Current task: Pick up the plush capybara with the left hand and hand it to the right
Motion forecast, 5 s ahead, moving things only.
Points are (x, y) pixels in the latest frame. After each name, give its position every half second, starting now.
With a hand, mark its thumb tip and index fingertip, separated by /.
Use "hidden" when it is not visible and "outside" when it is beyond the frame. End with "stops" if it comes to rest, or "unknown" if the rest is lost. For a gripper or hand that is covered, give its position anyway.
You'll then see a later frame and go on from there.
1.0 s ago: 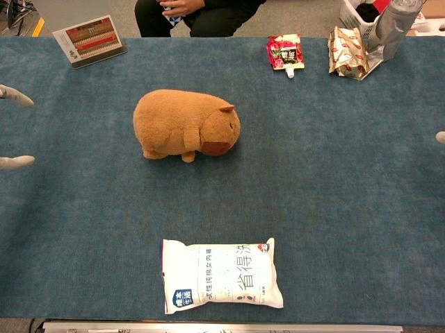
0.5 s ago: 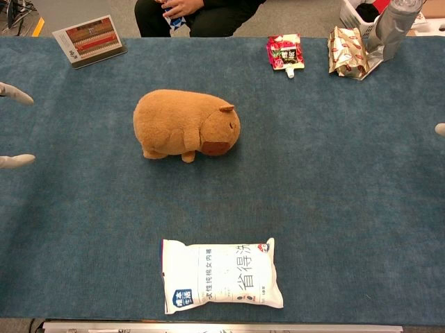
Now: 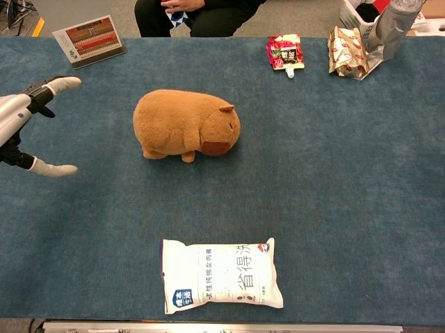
brown plush capybara: (185, 123) (185, 123) (185, 123) (186, 124) (186, 126) (180, 128) (181, 116) (203, 97) (232, 98) (250, 109) (254, 108)
left robot hand: (77, 169)/(81, 83) (123, 162)/(137, 85) (145, 158)/(165, 85) (161, 154)/(180, 84) (171, 149)/(186, 89) (170, 143)/(179, 99) (172, 130)/(177, 85) (188, 115)/(191, 62) (207, 117)/(213, 57) (220, 124)/(229, 63) (223, 121)/(231, 61)
right robot hand: outside outside outside outside outside outside outside (398, 123)/(415, 19) (334, 129)/(343, 1) (300, 140)/(296, 12) (302, 135)/(303, 13)

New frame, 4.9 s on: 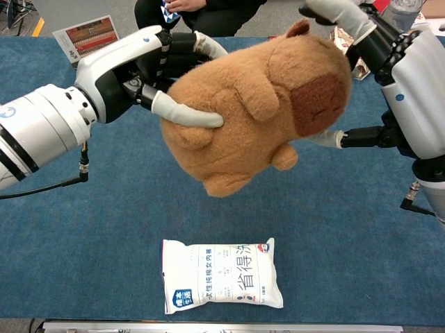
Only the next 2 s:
brown plush capybara: (253, 106) (256, 115) (263, 110) (271, 105) (277, 105)
left robot hand: (223, 121)/(230, 60) (221, 119)/(233, 65) (219, 125)/(237, 49) (211, 124)/(219, 31) (196, 113)/(204, 20)
right robot hand: (300, 135)/(303, 0) (309, 137)/(302, 65) (314, 131)/(309, 58) (321, 129)/(316, 57) (325, 129)/(322, 57)

